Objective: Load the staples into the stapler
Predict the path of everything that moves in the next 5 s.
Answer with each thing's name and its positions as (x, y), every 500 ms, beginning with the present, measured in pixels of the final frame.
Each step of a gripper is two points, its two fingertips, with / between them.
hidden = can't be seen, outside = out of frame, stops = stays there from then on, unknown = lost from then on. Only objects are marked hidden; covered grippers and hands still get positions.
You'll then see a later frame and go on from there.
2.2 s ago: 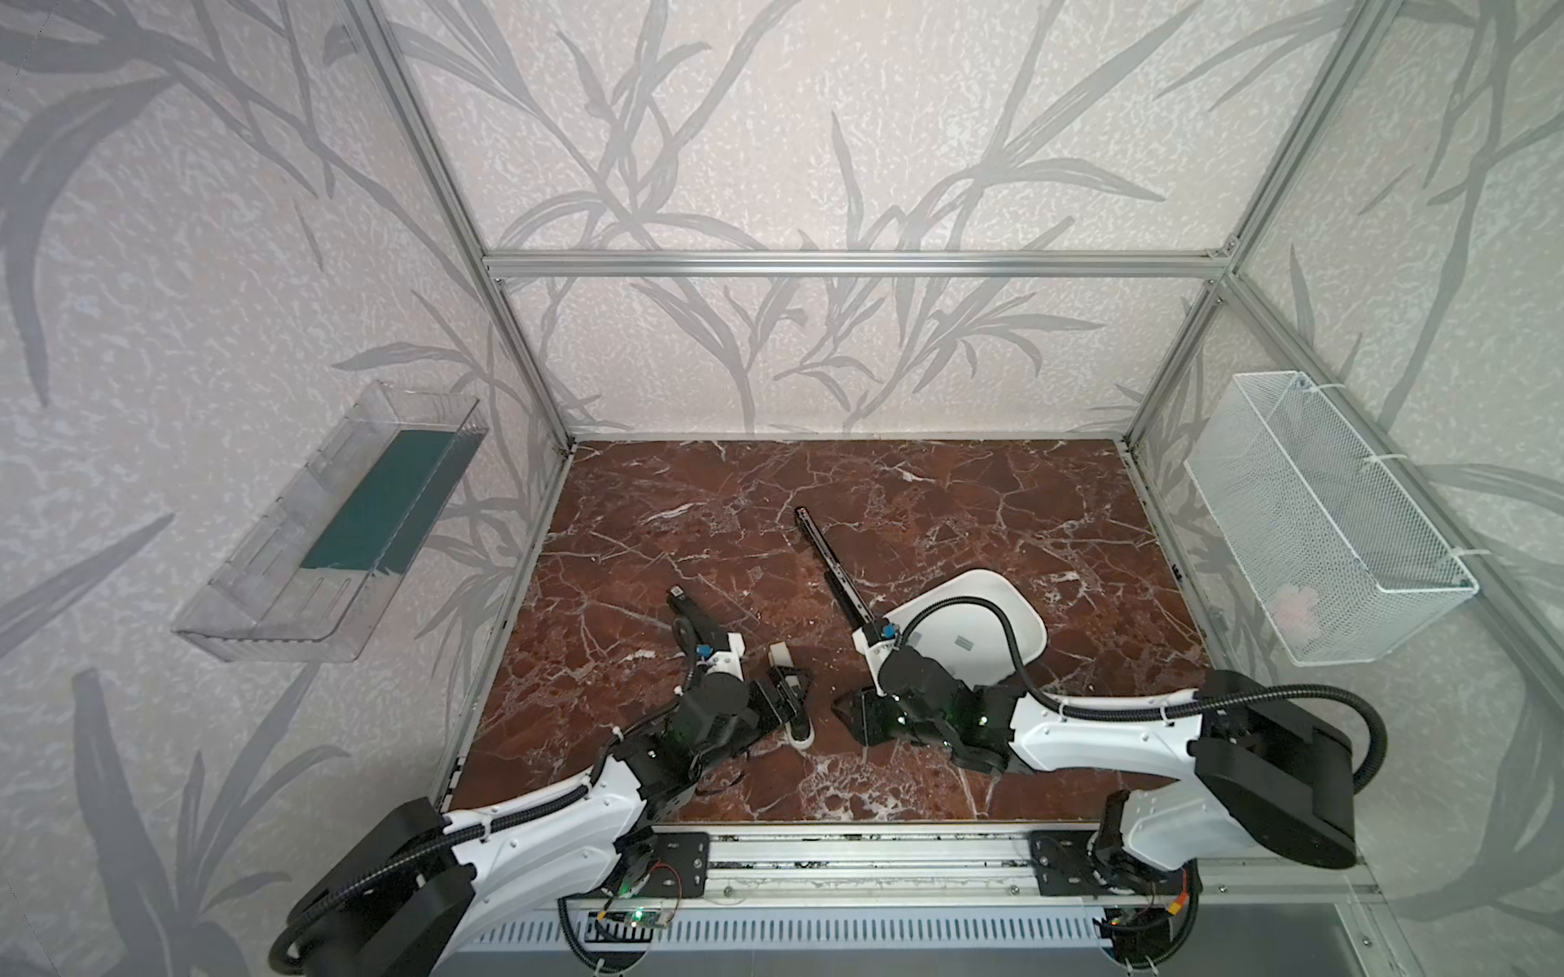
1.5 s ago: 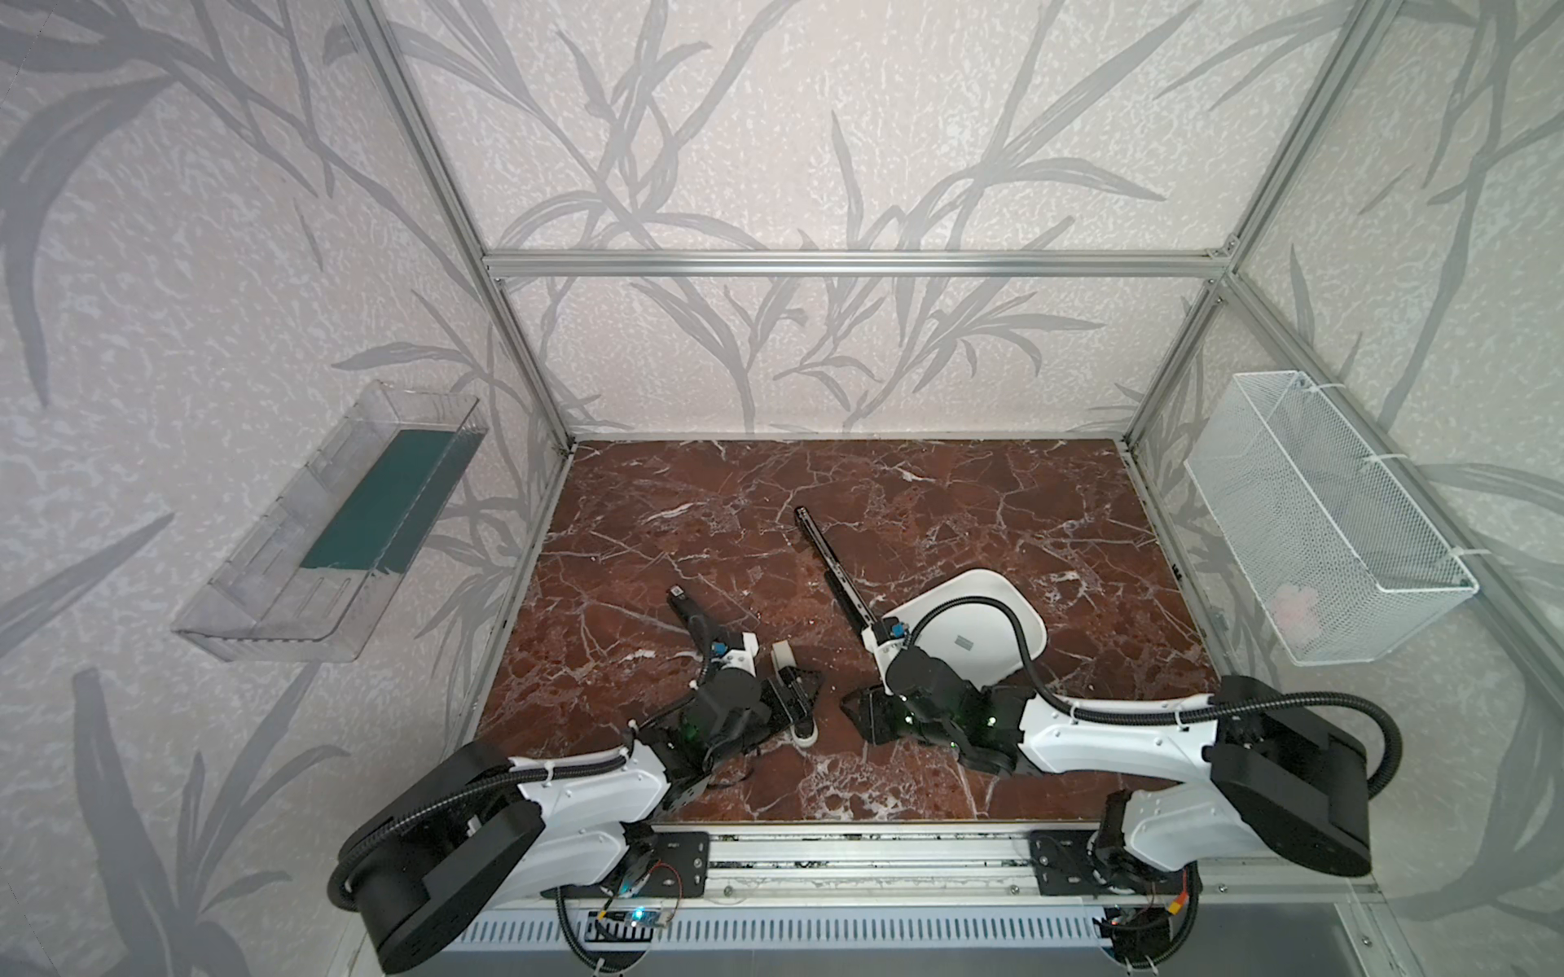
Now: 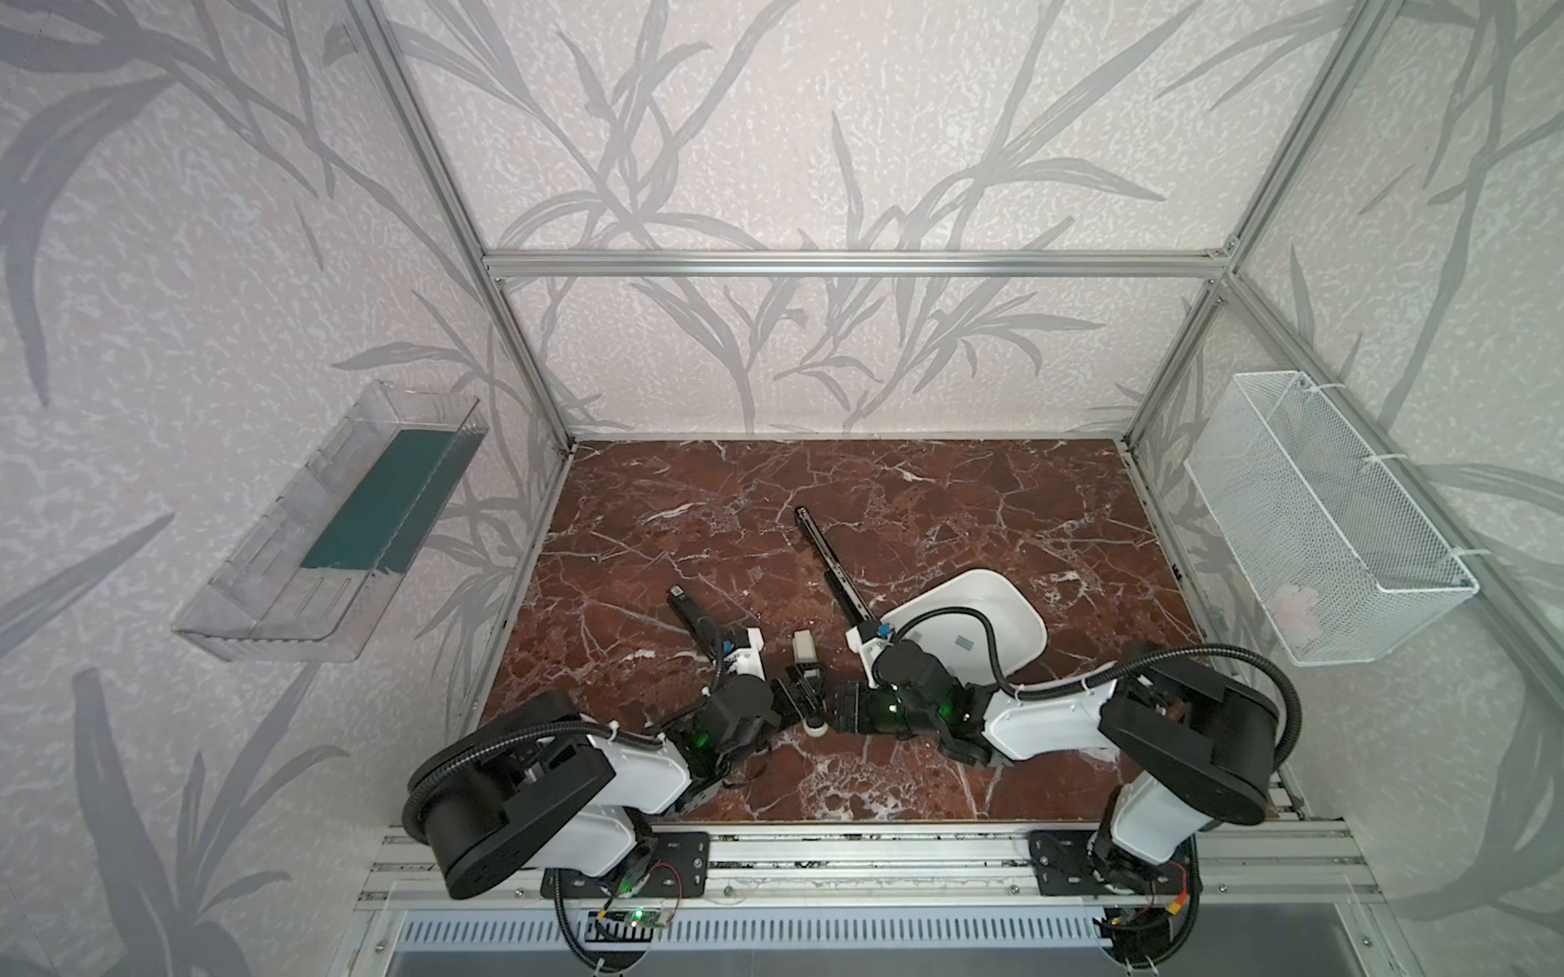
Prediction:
beige stapler: (809, 681) (806, 684) (801, 682) (798, 679) (794, 676) (791, 674) (786, 673) (782, 672) stops
robot's left gripper: (800, 684)/(828, 669) (763, 663)/(799, 643) (747, 683)/(787, 663) (756, 683)/(793, 664) (761, 680)/(787, 664) (754, 680)/(773, 665) (739, 679)/(758, 664) (734, 682)/(753, 667) (711, 669)/(731, 651) (691, 656)/(713, 636) (688, 658)/(710, 639)
robot's right gripper: (811, 705)/(828, 706) (798, 702)/(818, 704) (787, 700)/(805, 704) (782, 696)/(801, 701) (778, 690)/(793, 696) (775, 680)/(789, 687) (770, 674)/(783, 683) (768, 672)/(782, 682) (771, 669)/(799, 675) (753, 677)/(789, 667) (762, 674)/(784, 665)

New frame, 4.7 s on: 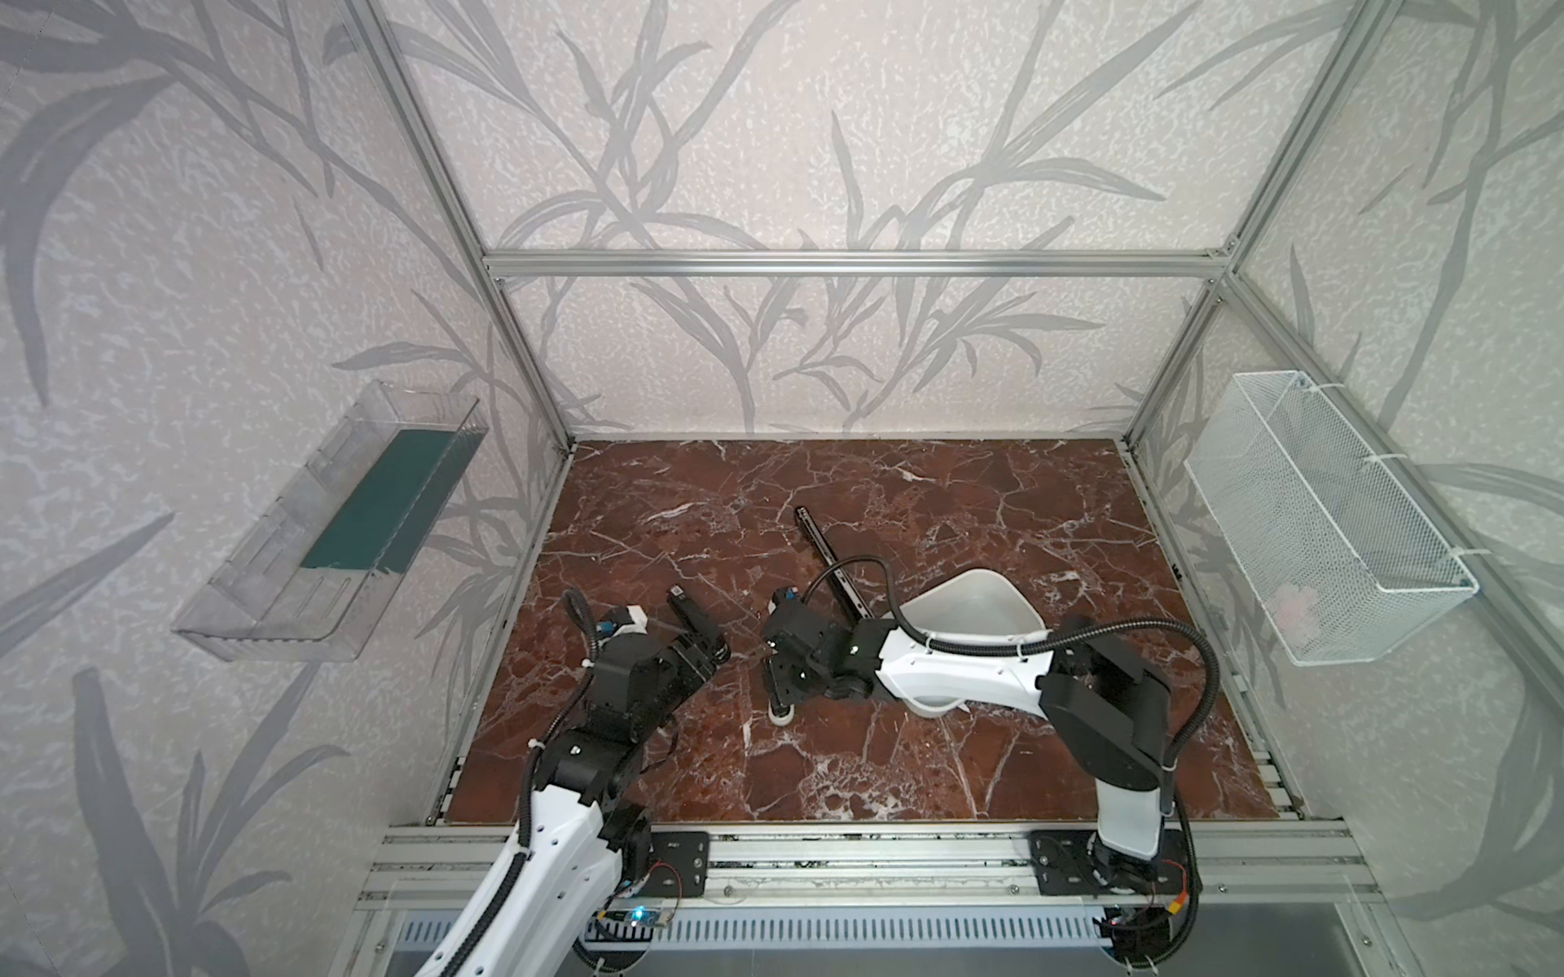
beige stapler: (782, 672) (771, 651) (745, 614) (727, 598) (723, 598) (723, 598) (723, 598) (721, 601) stops
long black stapler: (833, 574) (833, 574) (833, 574) (833, 574) (833, 574) (833, 574) (825, 582) (815, 619) (825, 683) (828, 708) (828, 708)
robot's left gripper: (691, 657)/(712, 638) (688, 658)/(709, 639) (675, 656)/(698, 633) (659, 650)/(683, 625) (670, 643)/(695, 622) (675, 637)/(701, 620) (674, 638)/(701, 621) (676, 637)/(702, 620) (681, 631)/(706, 614) (683, 604)/(709, 586) (665, 525)/(698, 511)
robot's right gripper: (764, 681)/(797, 670) (754, 657)/(768, 650) (735, 600)/(748, 592) (695, 586)/(718, 568) (776, 554)/(808, 532) (846, 600)/(875, 581) (842, 609)/(857, 599) (812, 650)/(818, 644) (851, 731)/(856, 724) (851, 728)/(873, 697) (935, 605)/(971, 597)

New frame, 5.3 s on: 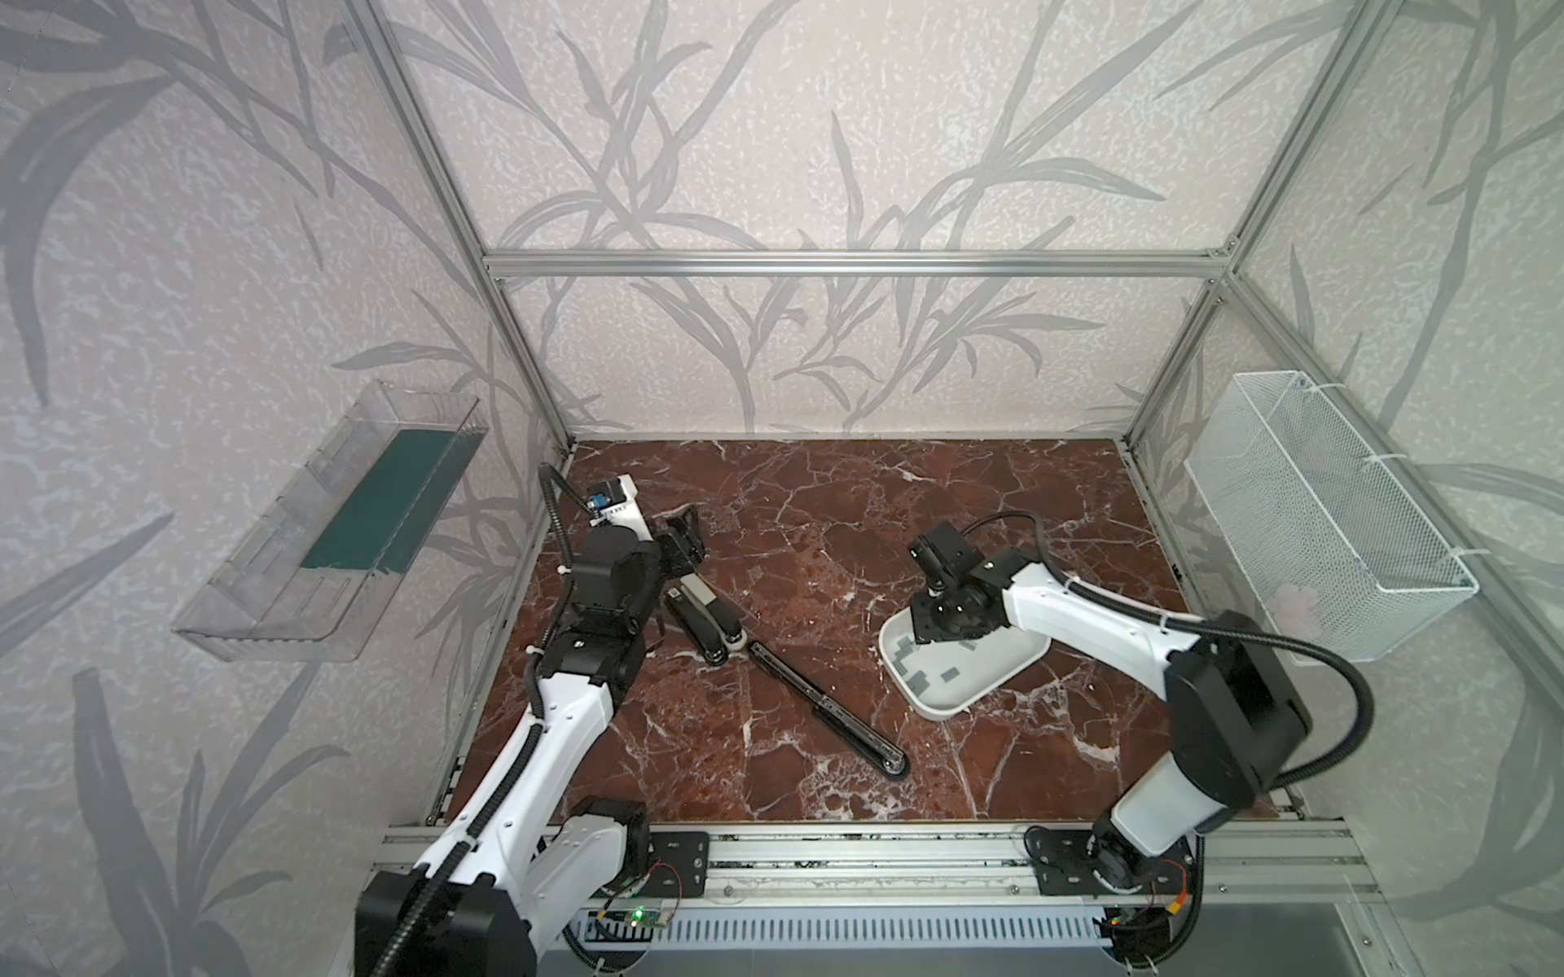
robot's left gripper: (654, 520)/(691, 508) (651, 520)/(690, 510) (652, 521)/(690, 511) (653, 522)/(692, 512) (654, 523)/(692, 512) (659, 566)/(693, 551) (668, 593)/(698, 577) (687, 615)/(716, 598) (688, 608)/(719, 592) stops
robot's right gripper: (915, 627)/(945, 625) (907, 631)/(928, 632) (913, 634)/(928, 634) (918, 634)/(930, 634) (920, 632)/(925, 632) (901, 602)/(906, 599) (866, 686)/(872, 678) (869, 714)/(879, 700) (838, 657)/(850, 647) (852, 663)/(868, 649) (854, 659)/(860, 654)

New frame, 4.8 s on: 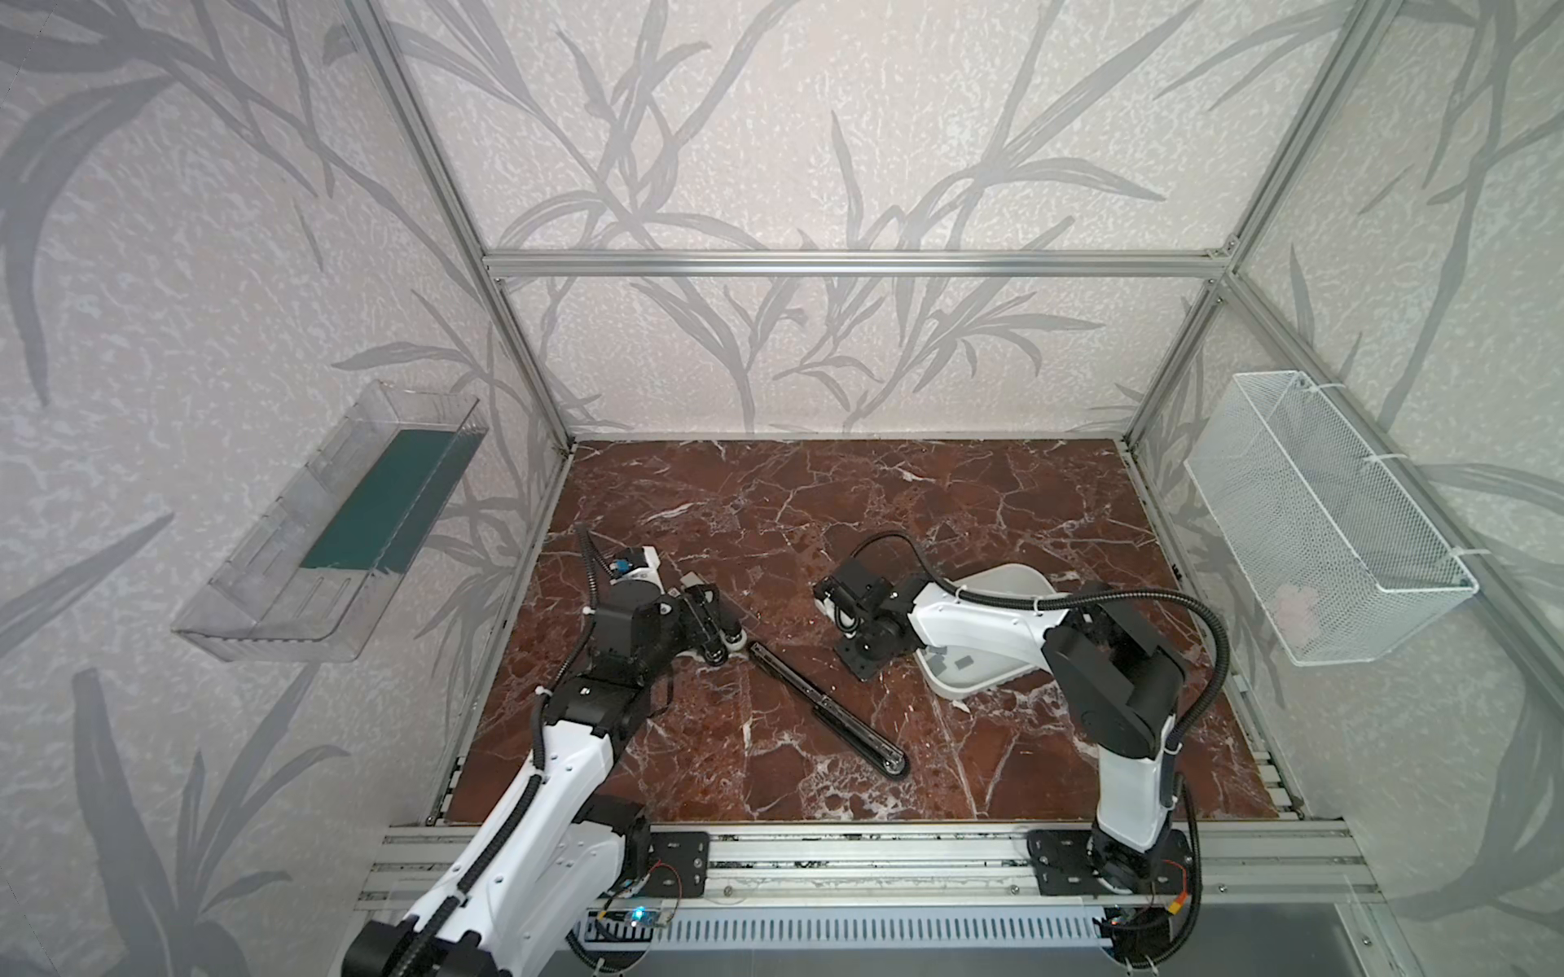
robot's right gripper: (851, 661)/(861, 653) (856, 662)/(866, 653) (863, 664)/(869, 659) (877, 660)/(883, 656) (864, 715)/(870, 709) (864, 729)/(870, 722) stops

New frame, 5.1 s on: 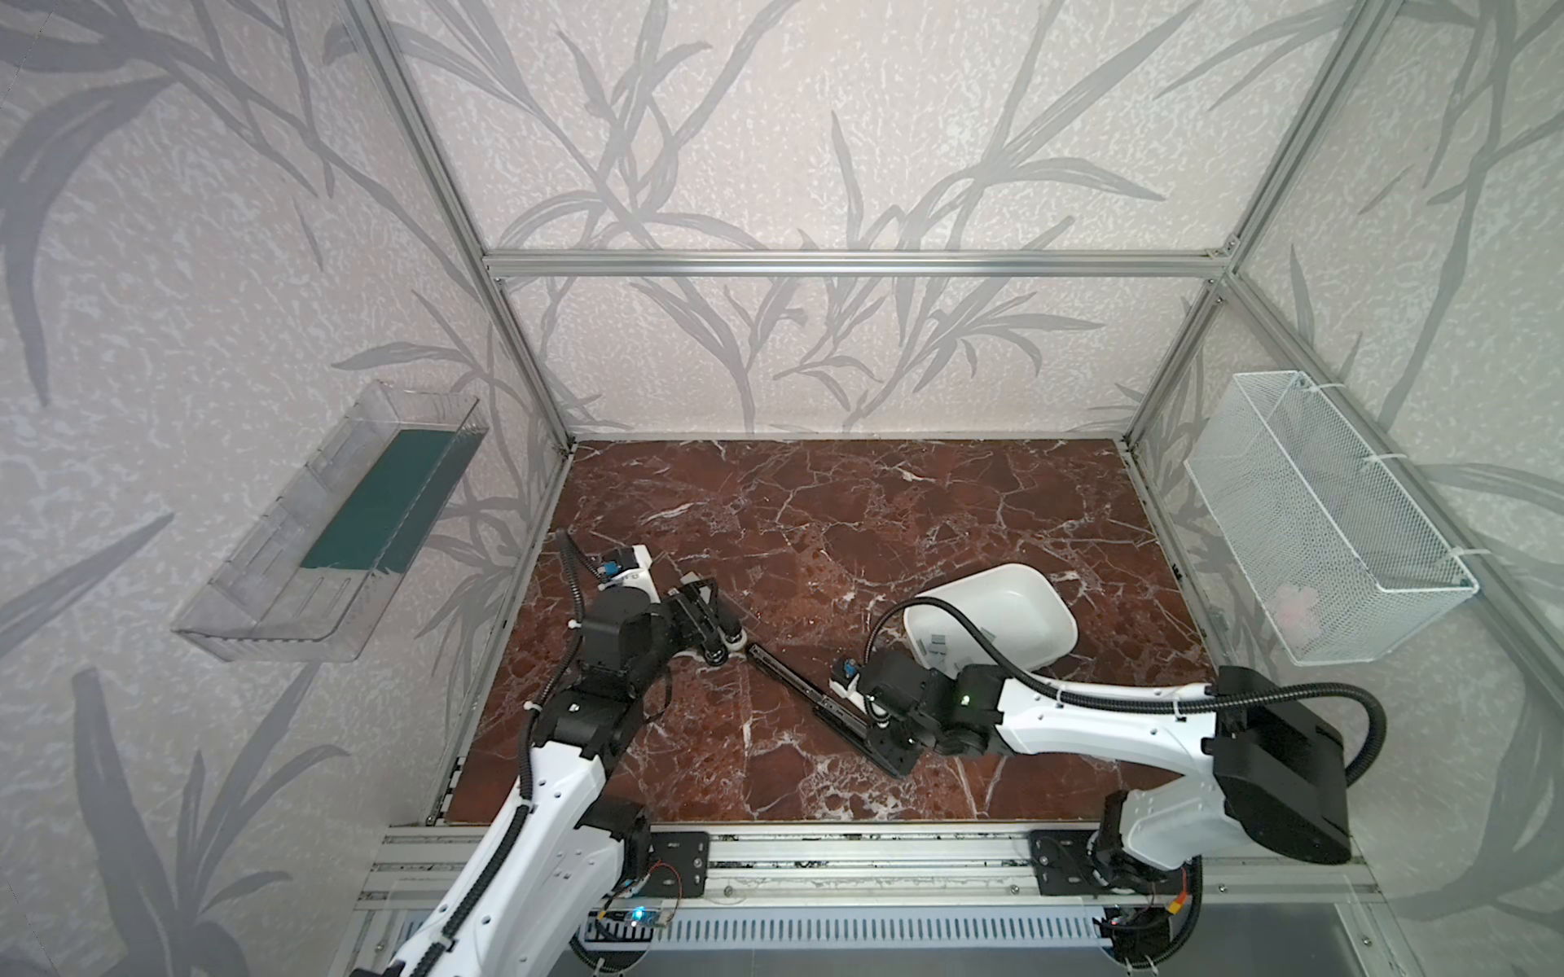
robot's left gripper: (683, 597)/(715, 582) (684, 598)/(716, 583) (687, 601)/(718, 586) (692, 603)/(723, 588) (719, 617)/(750, 606) (744, 666)/(777, 654) (748, 678)/(791, 662) (748, 686)/(788, 663) (758, 680)/(792, 649) (780, 681)/(810, 647) (760, 668)/(795, 639)
robot's right gripper: (870, 739)/(874, 734) (871, 741)/(876, 734) (876, 747)/(881, 740) (884, 758)/(893, 745) (876, 744)/(892, 727) (883, 751)/(910, 726) (880, 766)/(902, 738) (863, 754)/(872, 743) (857, 752)/(863, 745) (847, 754)/(853, 747) (843, 758)/(848, 751)

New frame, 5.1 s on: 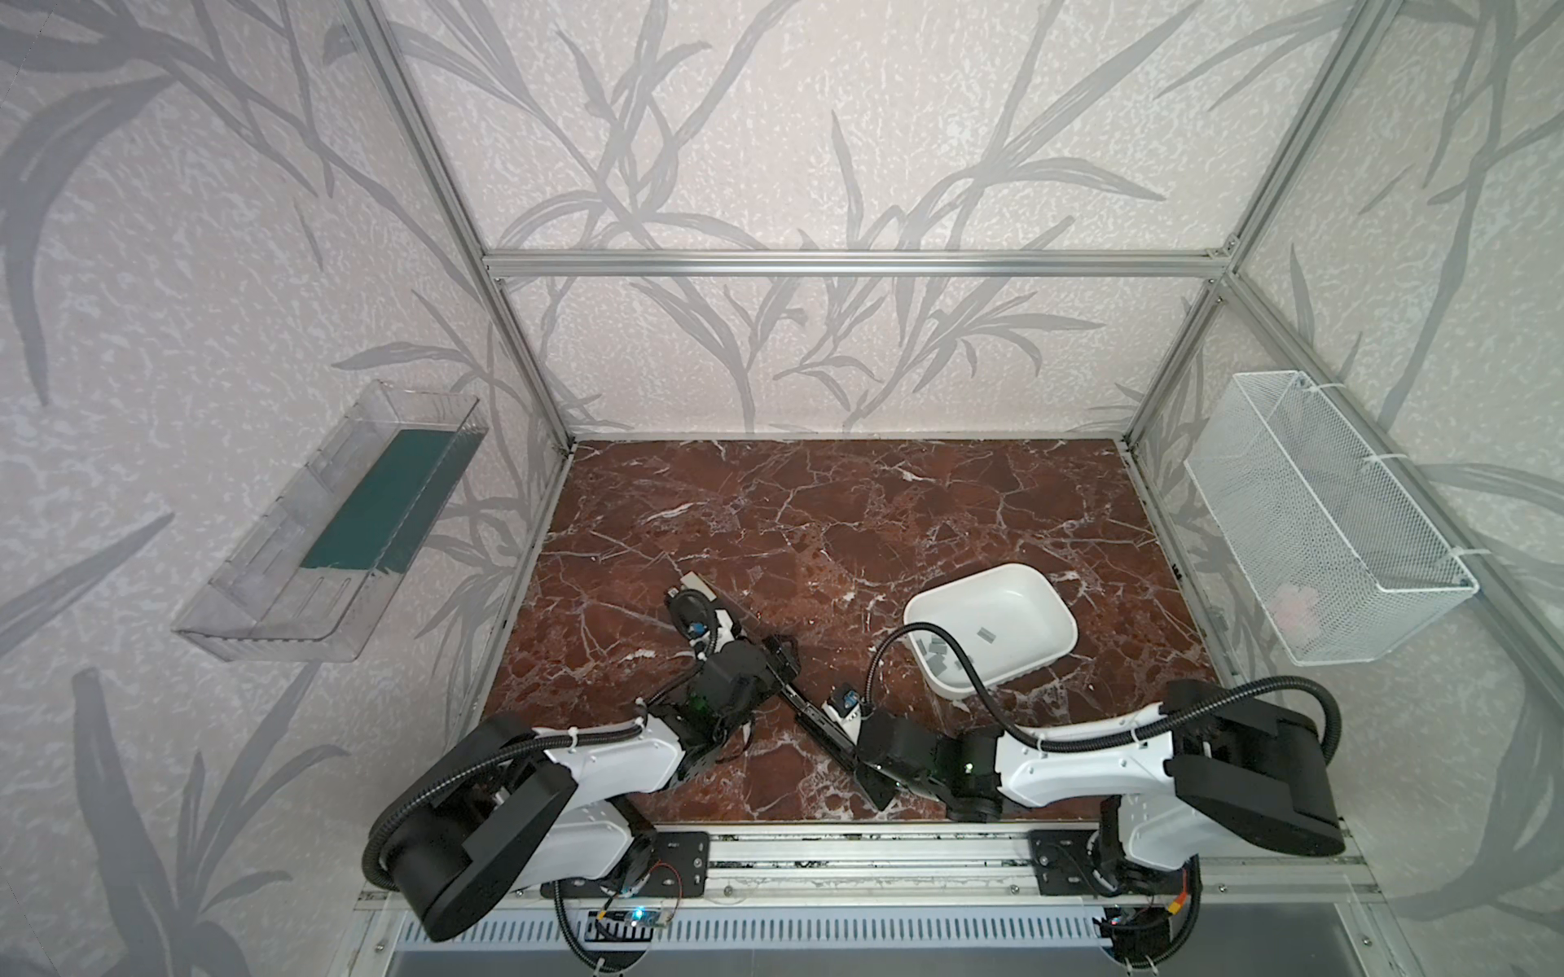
robot's left gripper: (759, 667)/(795, 641) (772, 650)/(799, 640) (785, 647)/(819, 644) (782, 641)/(816, 642) (782, 631)/(816, 635) (780, 622)/(813, 625) (730, 665)/(778, 675) (752, 685)/(797, 709) (784, 677)/(826, 711) (808, 678)/(834, 703) (805, 672)/(839, 706)

